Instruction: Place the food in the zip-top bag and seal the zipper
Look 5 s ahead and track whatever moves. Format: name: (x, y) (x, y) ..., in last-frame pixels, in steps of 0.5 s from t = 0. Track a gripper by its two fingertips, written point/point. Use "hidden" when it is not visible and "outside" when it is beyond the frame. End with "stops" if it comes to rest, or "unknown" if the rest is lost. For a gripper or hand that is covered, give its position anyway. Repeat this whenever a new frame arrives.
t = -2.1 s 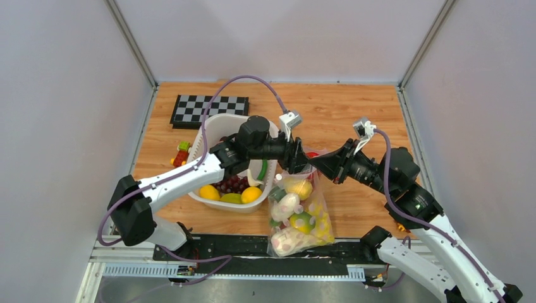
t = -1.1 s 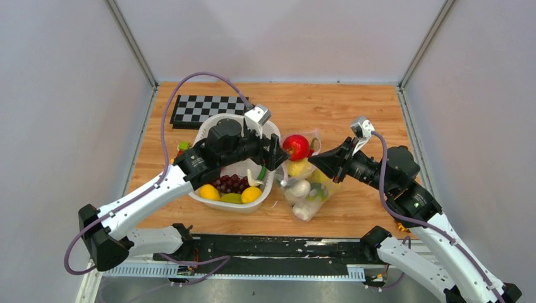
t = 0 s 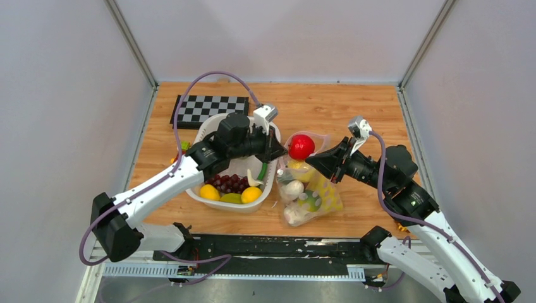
clear zip-top bag with toy food: (307, 180) (306, 164) (305, 149) (303, 149) (300, 162) (296, 181) (297, 184) (296, 188) (297, 193) (294, 193) (294, 190)
robot's left gripper: (287, 151)/(287, 151) (283, 129)/(283, 129) (286, 141)/(286, 141) (284, 141)/(292, 144) (264, 130)/(280, 145) (266, 125)/(280, 147) (259, 125)/(262, 153) (276, 140)/(269, 169) (287, 155)/(278, 178) (284, 168)/(284, 168) (282, 165)/(282, 165)
robot's right gripper: (306, 158)/(306, 158) (316, 134)/(316, 134) (316, 126)/(316, 126) (302, 133)/(303, 132) (307, 141)/(308, 140) (308, 158)/(308, 158) (310, 166)/(310, 165) (307, 170)/(307, 169) (305, 173)/(305, 172) (301, 173)/(301, 172) (305, 178)/(307, 157)

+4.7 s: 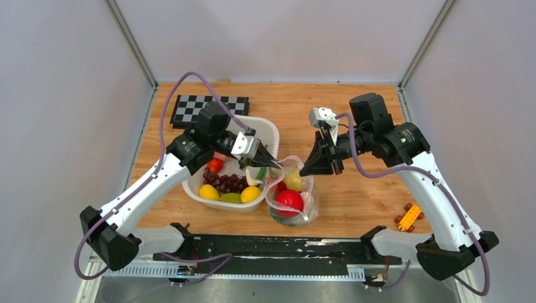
clear zip-top bag with toy food: (292, 193) (295, 187) (298, 172) (300, 166) (300, 166) (299, 164) (299, 164) (300, 164) (301, 168) (301, 173) (301, 173)
robot's left gripper: (282, 168)/(282, 168) (285, 158)/(285, 158) (287, 138)/(287, 138) (282, 135)/(282, 135) (282, 135)/(282, 135) (281, 133)/(281, 133) (280, 133)/(280, 133) (276, 128)/(282, 139) (299, 116)/(298, 142) (328, 172)/(320, 190) (335, 166)/(329, 184)
robot's right gripper: (300, 173)/(300, 172) (311, 174)/(320, 151) (326, 183)/(342, 163) (322, 181)/(334, 169) (320, 176)/(325, 171) (324, 175)/(325, 173) (323, 175)/(325, 173) (326, 174)/(326, 173) (321, 174)/(321, 173) stops

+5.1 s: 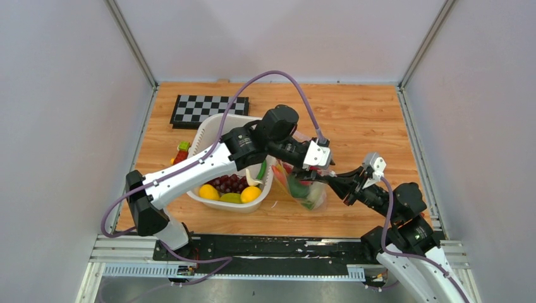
robot's left gripper: (334, 167)/(329, 183) (334, 174)/(332, 181) (337, 175)/(333, 184) (334, 177)/(334, 177) (326, 172)/(326, 172) (301, 160)/(301, 160) (304, 162)/(304, 162) (306, 162)/(306, 162) (306, 162)/(306, 162) (303, 161)/(303, 161) (282, 153)/(282, 153)
robot's right gripper: (322, 177)/(322, 176) (322, 178)/(323, 177) (323, 179)/(323, 178) (324, 178)/(325, 177) (328, 178)/(328, 178) (333, 174)/(334, 173) (317, 173)/(334, 150) (311, 165)/(317, 155) (313, 165)/(315, 162) (315, 166)/(315, 166) (322, 169)/(323, 168)

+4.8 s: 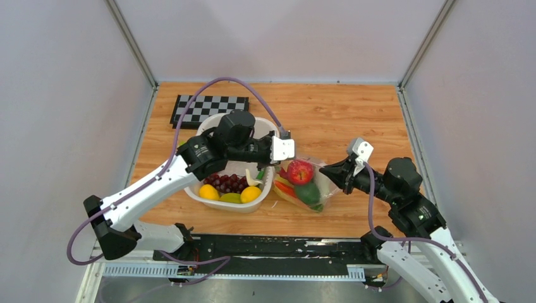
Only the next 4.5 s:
clear zip-top bag with toy food: (304, 182) (303, 181) (304, 178) (316, 154) (320, 150) (306, 189) (308, 191) (313, 196) (317, 201) (320, 203)
robot's left gripper: (291, 157)/(291, 157) (274, 150)/(274, 150) (265, 135)/(273, 159) (260, 122)/(276, 147) (253, 123)/(271, 145) (253, 122)/(272, 142) (243, 120)/(265, 137) (223, 120)/(247, 131) (194, 125)/(219, 130) (172, 128)/(197, 122)
robot's right gripper: (320, 168)/(321, 167) (321, 168)/(322, 167) (322, 165)/(322, 165) (331, 133)/(332, 132) (325, 146)/(326, 145) (318, 183)/(325, 167) (294, 174)/(302, 169) (291, 178)/(299, 171) (301, 168)/(320, 153) (347, 129)/(373, 133)

